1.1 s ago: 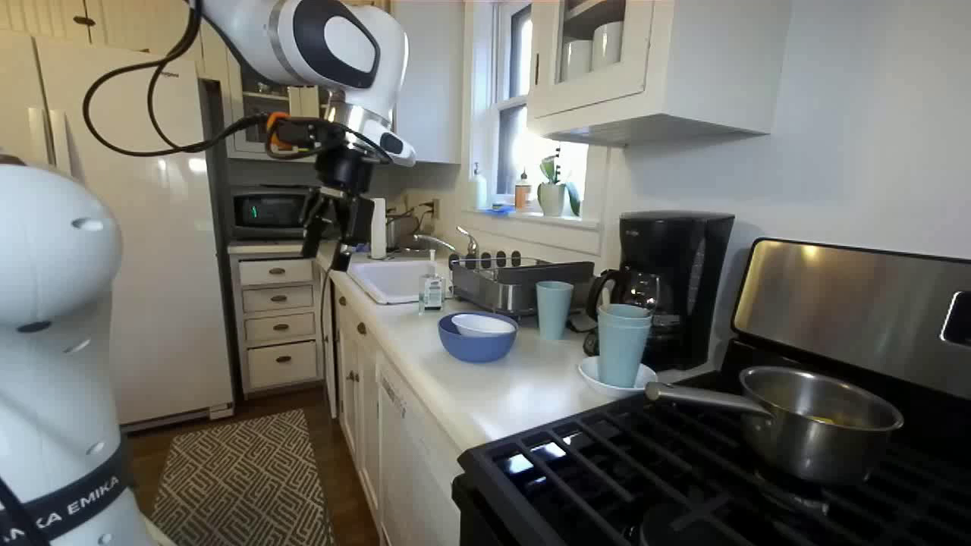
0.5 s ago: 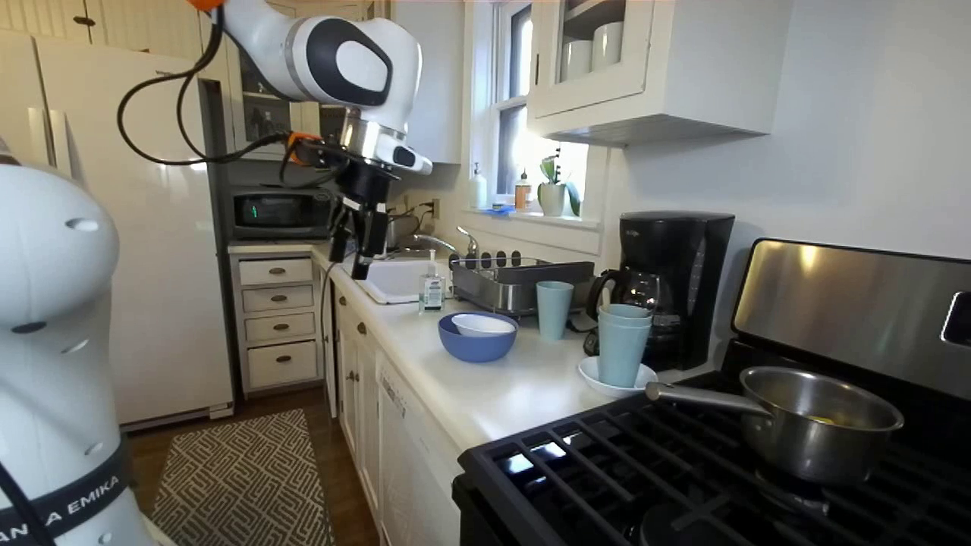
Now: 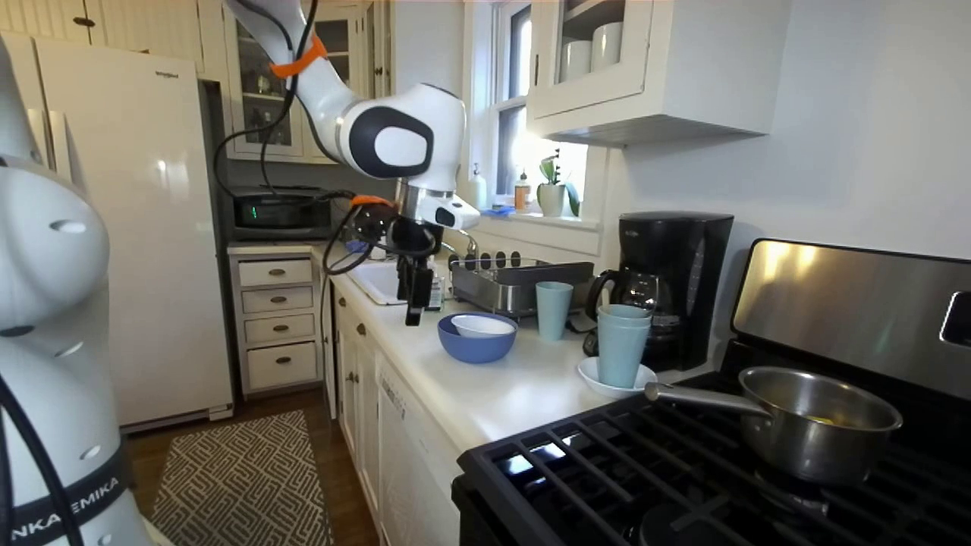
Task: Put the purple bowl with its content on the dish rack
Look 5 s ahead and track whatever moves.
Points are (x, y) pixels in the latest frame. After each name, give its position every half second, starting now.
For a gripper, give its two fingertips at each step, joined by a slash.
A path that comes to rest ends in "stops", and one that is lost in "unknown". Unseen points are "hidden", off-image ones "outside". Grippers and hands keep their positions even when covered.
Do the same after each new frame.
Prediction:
purple bowl: (476, 337) (476, 337) (476, 337) (477, 337) (478, 336) (474, 333) (455, 316) (442, 282) (450, 252) (477, 231) (486, 241)
small white bowl: (482, 331) (482, 331) (482, 331) (483, 331) (484, 330) (480, 325) (461, 311) (448, 278) (455, 247) (482, 227) (490, 236)
gripper: (414, 323)/(405, 300) (447, 342)/(451, 314) (464, 355)/(469, 329) (471, 355)/(475, 335) (473, 354)/(475, 343) (468, 346)/(468, 344) (451, 324)/(451, 322) (436, 294)/(436, 292) (440, 251)/(440, 250) (469, 237)/(469, 236) (475, 239)/(476, 238)

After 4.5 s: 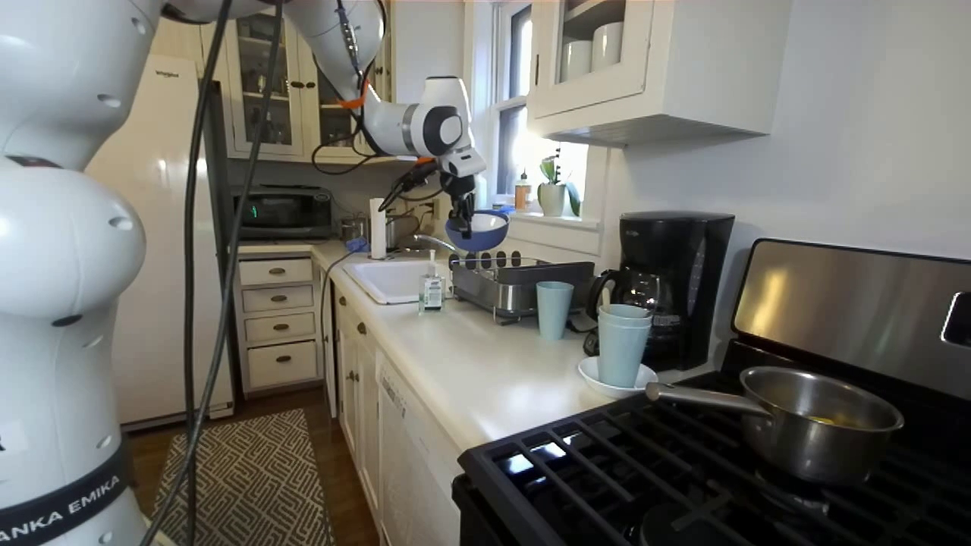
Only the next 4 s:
purple bowl: (476, 231) (485, 240) (494, 249) (506, 254) (522, 257) (530, 261) (531, 264) (528, 274) (526, 279)
small white bowl: (481, 226) (490, 235) (499, 245) (508, 249) (521, 253) (529, 255) (532, 258) (530, 268) (528, 273)
gripper: (467, 237)/(468, 236) (475, 239)/(476, 238) (484, 253)/(485, 252) (493, 259)/(494, 258) (507, 263)/(508, 263) (514, 267)/(515, 266) (517, 270)/(517, 269) (516, 271)/(519, 267) (511, 269)/(522, 255)

